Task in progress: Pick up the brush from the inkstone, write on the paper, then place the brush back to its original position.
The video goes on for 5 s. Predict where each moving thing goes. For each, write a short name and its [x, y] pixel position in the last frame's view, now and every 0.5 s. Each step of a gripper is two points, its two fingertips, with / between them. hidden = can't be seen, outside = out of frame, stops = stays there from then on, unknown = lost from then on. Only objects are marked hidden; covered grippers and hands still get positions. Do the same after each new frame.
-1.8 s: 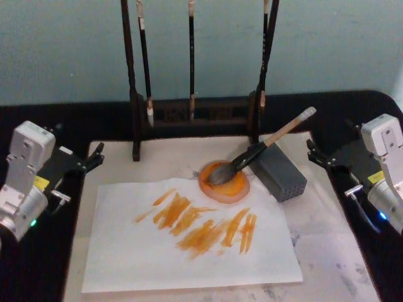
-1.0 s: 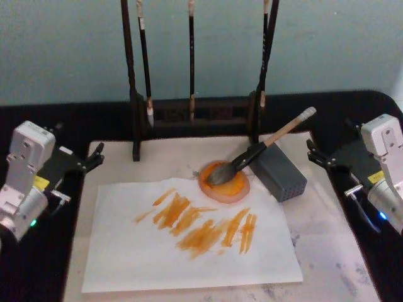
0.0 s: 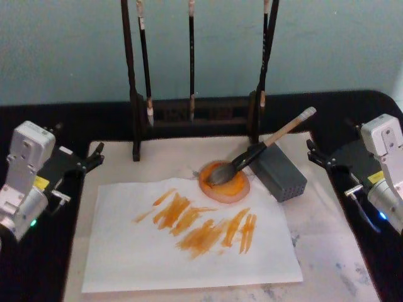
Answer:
robot's right gripper: [309, 140]/[345, 119] [307, 140]/[343, 120] [297, 134]/[329, 130] [292, 125]/[315, 136] [290, 114]/[306, 132] [285, 116]/[300, 135] [280, 112]/[296, 131] [278, 110]/[294, 129] [275, 108]/[291, 127] [276, 109]/[291, 126] [279, 113]/[287, 122]

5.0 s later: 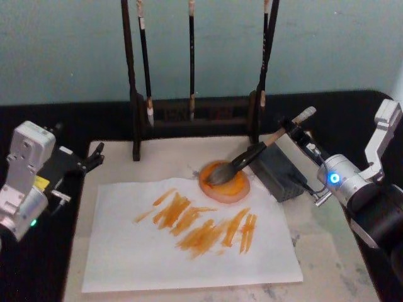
large calligraphy brush with wooden handle: [258, 148] [258, 145] [258, 142] [253, 134] [246, 124] [225, 130] [202, 141] [180, 160] [165, 186] [160, 199] [161, 200]
robot's right gripper: [279, 113]/[287, 122] [283, 117]/[285, 120] [282, 116]/[285, 119] [280, 94]/[283, 96] [261, 79]/[266, 79] [239, 78]/[245, 76] [203, 88]/[209, 85] [174, 116]/[180, 112] [151, 146]/[156, 141] [144, 159]/[149, 153] [148, 161]/[153, 155]

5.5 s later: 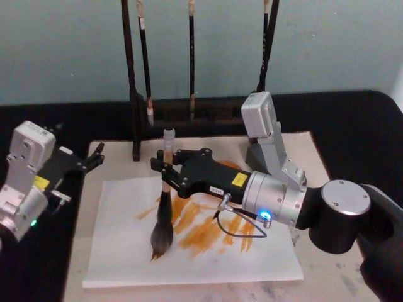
large calligraphy brush with wooden handle: [165, 198] [166, 193] [166, 191] [168, 188] [173, 183] [178, 178] [183, 166] [201, 140] [231, 123] [252, 125] [257, 131]
robot's right gripper: [152, 158]/[157, 153] [154, 155]/[158, 149] [151, 153]/[156, 148] [155, 150]/[159, 144] [161, 145]/[166, 140] [166, 141]/[171, 136] [169, 134]/[174, 128] [194, 100]/[200, 96] [239, 80]/[245, 79] [270, 86]/[274, 88] [278, 96]/[281, 99]

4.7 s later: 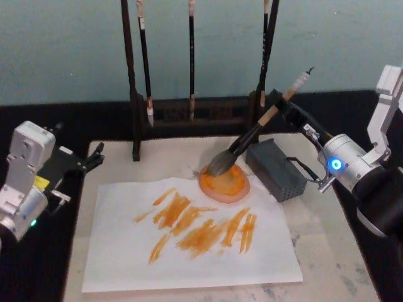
large calligraphy brush with wooden handle: [257, 128] [256, 134] [257, 137] [258, 139] [259, 142] [260, 142] [261, 143] [261, 142] [261, 142] [257, 146] [256, 147]
robot's right gripper: [276, 91]/[280, 93] [277, 99]/[281, 102] [278, 105]/[281, 108] [281, 108]/[284, 112] [285, 110]/[288, 114] [287, 111]/[290, 114] [287, 112]/[290, 115] [287, 110]/[290, 114] [287, 110]/[290, 114] [282, 105]/[293, 117] [279, 102]/[296, 121]

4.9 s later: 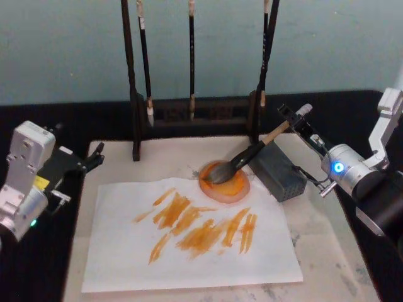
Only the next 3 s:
robot's right gripper: [279, 102]/[296, 121] [279, 105]/[297, 123] [285, 116]/[304, 133] [295, 123]/[328, 125] [287, 137]/[325, 127] stops

